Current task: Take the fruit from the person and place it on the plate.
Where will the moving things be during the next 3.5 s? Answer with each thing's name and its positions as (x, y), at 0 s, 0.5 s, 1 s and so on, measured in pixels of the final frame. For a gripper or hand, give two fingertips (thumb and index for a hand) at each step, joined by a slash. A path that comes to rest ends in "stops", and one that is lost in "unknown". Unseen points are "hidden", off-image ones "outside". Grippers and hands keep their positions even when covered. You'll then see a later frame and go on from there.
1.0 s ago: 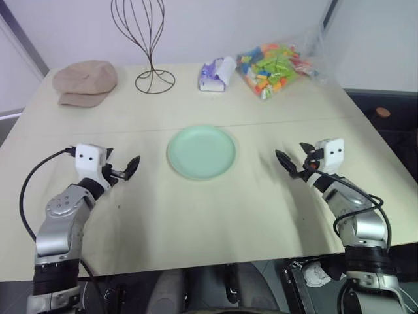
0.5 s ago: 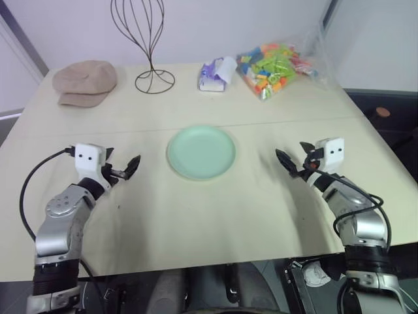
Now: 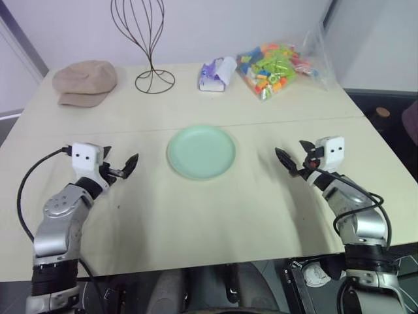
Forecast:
orange fruit: hidden hidden hidden (274, 82) (276, 86) (280, 82) (271, 95) (236, 132)
left gripper: (112, 147)/(138, 154) (109, 148)/(136, 155) (107, 148)/(134, 156) (106, 148)/(133, 156) (107, 147)/(133, 155) (106, 147)/(133, 155) (103, 152)/(130, 159) (104, 151)/(131, 159)
right gripper: (275, 148)/(299, 141) (279, 150)/(303, 143) (280, 151)/(304, 143) (282, 152)/(306, 145) (284, 125)/(309, 122) (274, 92)/(299, 91) (251, 101)/(276, 98) (221, 141)/(241, 130)
person's hand: outside outside outside (279, 65)/(246, 84) (282, 72)/(247, 87) (288, 68)/(247, 83) (304, 72)/(272, 84) (332, 82)/(327, 90)

